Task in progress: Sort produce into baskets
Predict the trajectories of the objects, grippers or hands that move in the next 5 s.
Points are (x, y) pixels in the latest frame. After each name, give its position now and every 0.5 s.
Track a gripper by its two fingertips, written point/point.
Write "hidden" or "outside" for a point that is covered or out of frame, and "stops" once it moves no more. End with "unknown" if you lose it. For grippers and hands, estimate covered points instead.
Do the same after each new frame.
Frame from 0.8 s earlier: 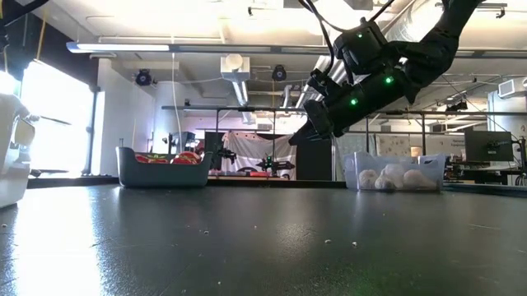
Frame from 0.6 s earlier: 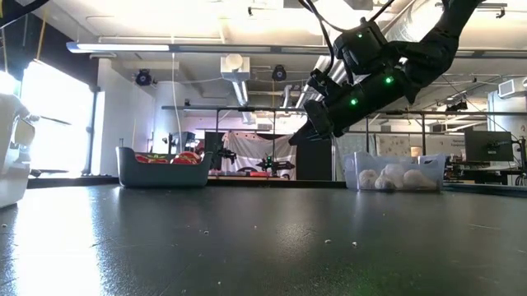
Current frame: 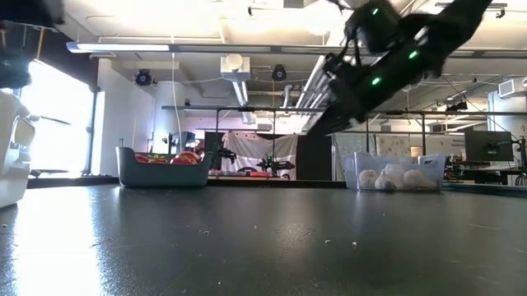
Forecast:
white garlic bulb: hidden hidden hidden hidden hidden hidden hidden (379, 142) (381, 160) (380, 175) (378, 178)
left gripper: outside (135, 95)/(109, 116) (193, 72)/(163, 109) (203, 85)/(171, 119) (208, 93)/(175, 124) (210, 89)/(174, 119) (207, 80)/(170, 109) (203, 70)/(166, 100) (201, 67)/(164, 96) stops
right gripper: (306, 135)/(309, 138) (433, 134)/(438, 136) outside outside outside outside outside (375, 139)/(382, 137) (378, 158)/(386, 157) (378, 165)/(385, 162) (362, 144)/(369, 142)

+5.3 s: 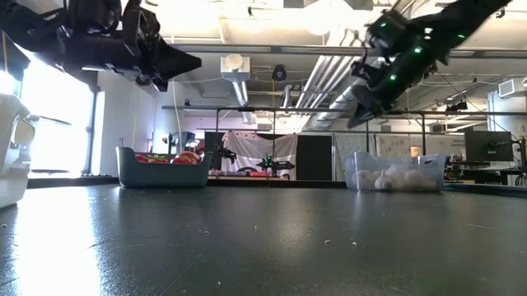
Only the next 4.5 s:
left gripper: (202, 62)/(164, 91) (192, 59)/(155, 92) (169, 62)/(132, 98) (153, 71)/(112, 104) (150, 80)/(107, 110) (147, 88)/(102, 115) (146, 94)/(99, 118) stops
right gripper: (348, 127)/(354, 126) (360, 105)/(364, 107) (392, 89)/(395, 92) (405, 81)/(407, 84) (403, 82)/(406, 85) stops

